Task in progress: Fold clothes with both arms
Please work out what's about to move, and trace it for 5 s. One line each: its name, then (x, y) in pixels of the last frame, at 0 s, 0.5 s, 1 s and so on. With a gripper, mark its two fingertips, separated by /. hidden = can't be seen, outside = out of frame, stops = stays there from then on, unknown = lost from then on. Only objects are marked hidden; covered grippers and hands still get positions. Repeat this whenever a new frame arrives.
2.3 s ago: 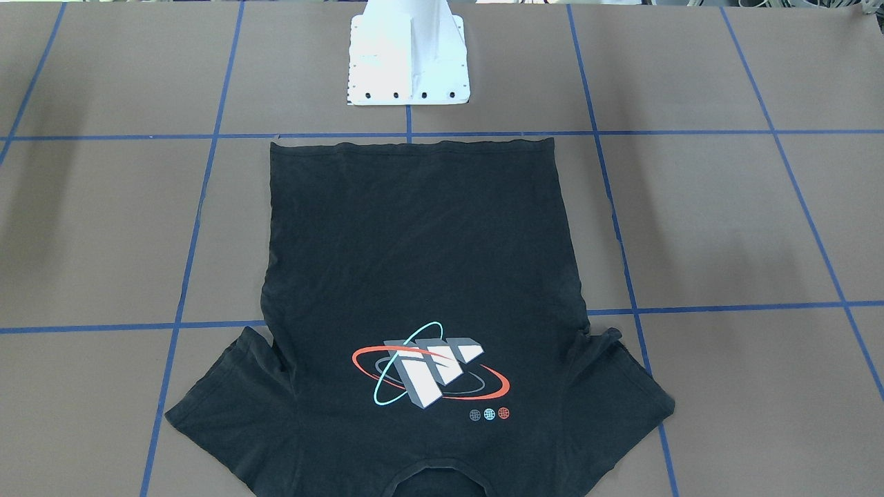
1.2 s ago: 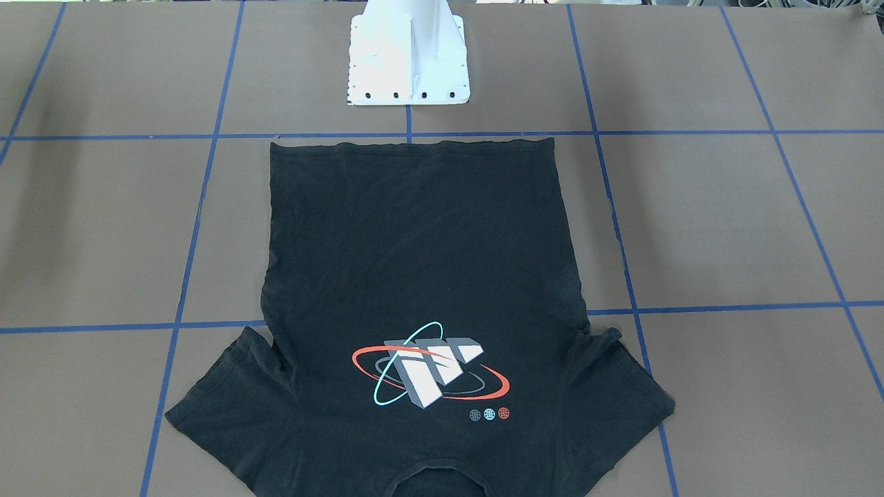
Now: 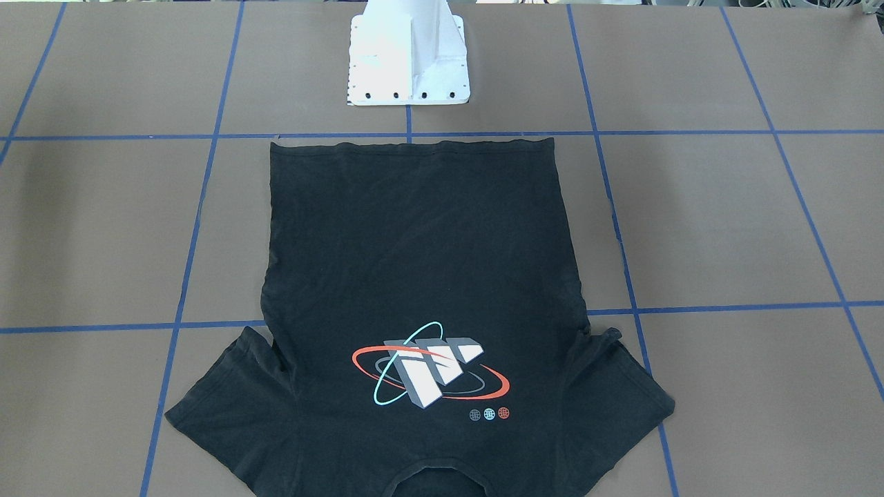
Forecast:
robot's left gripper: outside outside/(823, 213) (867, 253)/(796, 214) (859, 255)/(790, 216) stops
robot's right gripper: outside outside (125, 336)/(57, 355) (167, 386)/(108, 403) (195, 395)/(138, 409) (205, 402)/(152, 414) (199, 406)/(158, 416) (192, 409)/(165, 417) (180, 415)/(180, 415) (196, 415)/(195, 415) (289, 402)/(289, 402)

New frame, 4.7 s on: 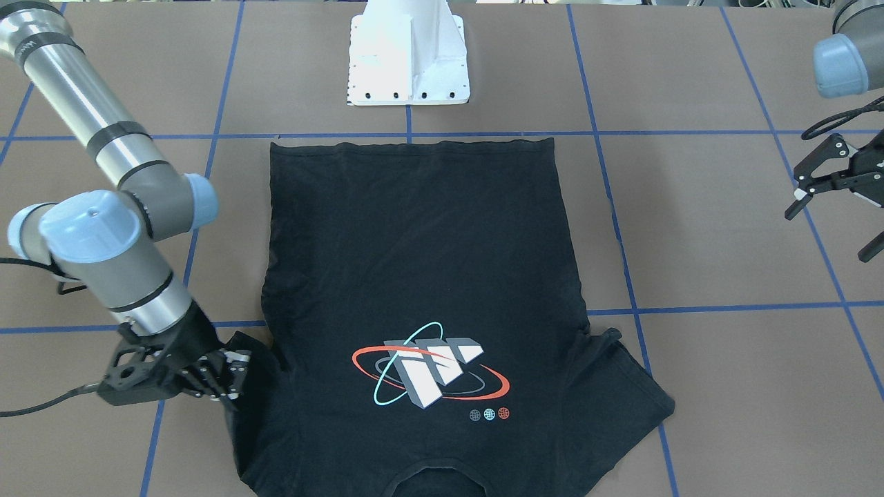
robot's left gripper: (857, 258)/(789, 219) (857, 258)/(788, 219) (856, 258)/(787, 220) (855, 258)/(787, 220) (860, 306)/(788, 273) (786, 383)/(721, 358) (721, 420)/(661, 405) (702, 424)/(648, 414) (682, 415)/(644, 409) (683, 410)/(652, 407) (682, 408)/(657, 406)
robot's right gripper: (235, 408)/(235, 408) (329, 399)/(328, 399) (366, 391)/(366, 391) (391, 385)/(364, 384) (365, 379)/(306, 376) (242, 344)/(177, 349) (133, 299)/(65, 312) (121, 294)/(53, 307) stops

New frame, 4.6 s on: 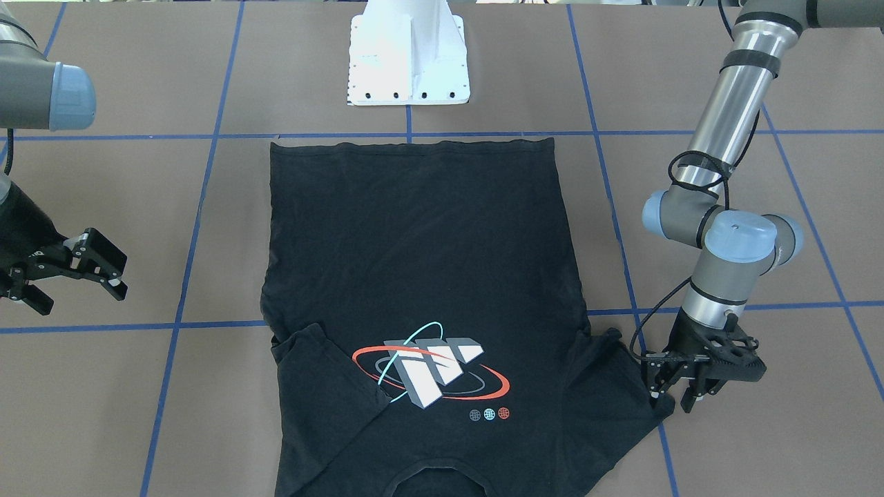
robot's left gripper: (683, 409)/(653, 407) (681, 408)/(659, 406) (677, 408)/(664, 407) (666, 407)/(666, 407) (647, 406)/(646, 406) (579, 380)/(578, 380) (511, 378)/(511, 378) (508, 379)/(494, 379) (535, 327)/(481, 314) (517, 254)/(466, 231) (524, 188)/(480, 163)
robot's right gripper: (123, 295)/(54, 309) (123, 296)/(54, 310) (122, 296)/(54, 310) (122, 296)/(54, 310) (124, 296)/(55, 310) (124, 296)/(56, 309) (124, 295)/(56, 309) (126, 295)/(57, 308) (142, 286)/(76, 298) (218, 240)/(158, 249) (260, 175)/(207, 183)

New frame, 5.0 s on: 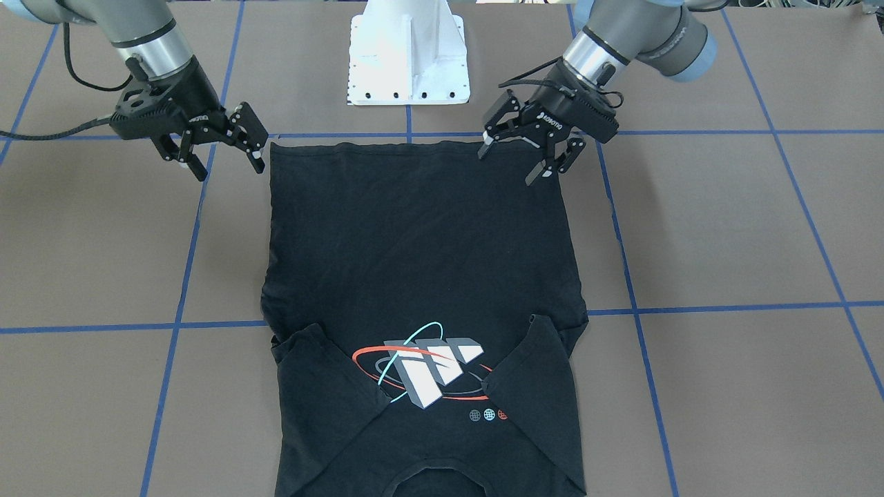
robot's left gripper: (528, 185)/(484, 161) (564, 164)/(524, 148) (569, 155)/(530, 144) (562, 154)/(531, 145) (559, 153)/(533, 146) (553, 150)/(534, 146) (548, 148)/(547, 147) stops
robot's right gripper: (261, 171)/(208, 179) (269, 136)/(219, 141) (268, 131)/(219, 135) (269, 130)/(220, 134) (269, 129)/(221, 133) (269, 129)/(221, 133) (269, 129)/(221, 133) (270, 130)/(222, 134) (283, 142)/(237, 145) (297, 141)/(256, 142) (291, 149)/(256, 149)

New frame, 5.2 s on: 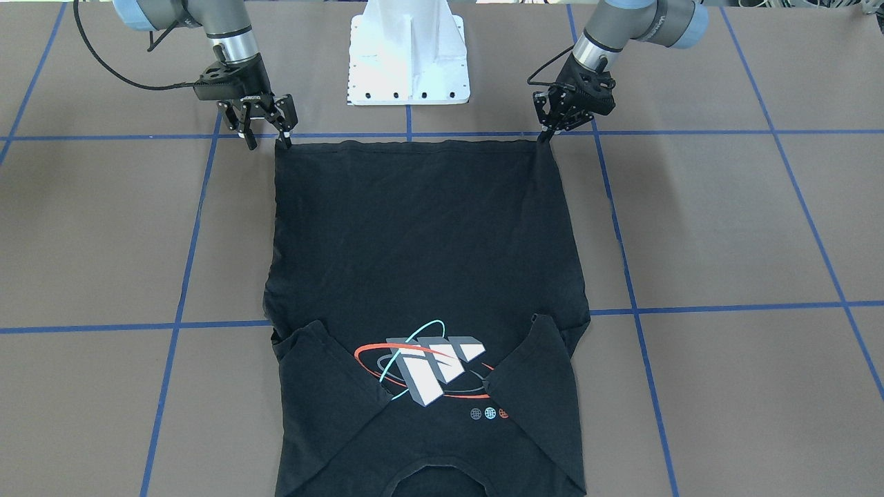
black printed T-shirt: (425, 323) (425, 323) (425, 323) (425, 323) (425, 323) (425, 323) (425, 322) (425, 321) (424, 310) (419, 264) (414, 219)
robot's left gripper: (543, 142)/(542, 142) (543, 142)/(542, 142) (543, 142)/(542, 142) (544, 142)/(542, 142) (544, 142)/(542, 142) (543, 142)/(542, 142) (543, 142)/(541, 142) (543, 142)/(541, 142) (538, 123)/(536, 122) (530, 53)/(529, 52) (523, 10)/(522, 9)
robot's right gripper: (289, 149)/(256, 149) (294, 142)/(267, 143) (288, 142)/(277, 143) (289, 142)/(277, 143) (287, 146)/(274, 147) (285, 151)/(272, 151) (286, 150)/(273, 151) (283, 150)/(280, 150) (283, 136)/(282, 136) (268, 67)/(267, 67) (273, 5)/(273, 6)

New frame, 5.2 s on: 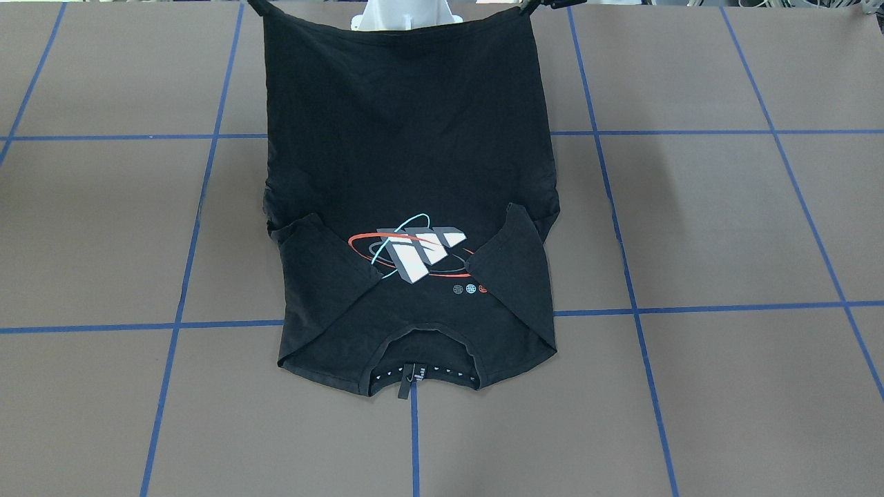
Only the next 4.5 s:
black printed T-shirt: (412, 203) (412, 230) (413, 257) (414, 278) (415, 285) stops
robot's left gripper: (524, 20)/(522, 19) (539, 112)/(537, 111) (568, 153)/(567, 153) (576, 194)/(574, 193) (583, 268)/(582, 268) (592, 317)/(591, 316) (593, 334)/(592, 333) (600, 331)/(572, 325) (601, 278)/(548, 258) (588, 234)/(542, 214)
robot's right gripper: (266, 15)/(266, 15) (263, 100)/(262, 100) (245, 145)/(244, 145) (245, 183)/(244, 183) (238, 235)/(236, 235) (245, 284)/(244, 284) (240, 296)/(239, 296) (249, 298)/(223, 294) (259, 278)/(202, 276) (257, 269)/(200, 268)

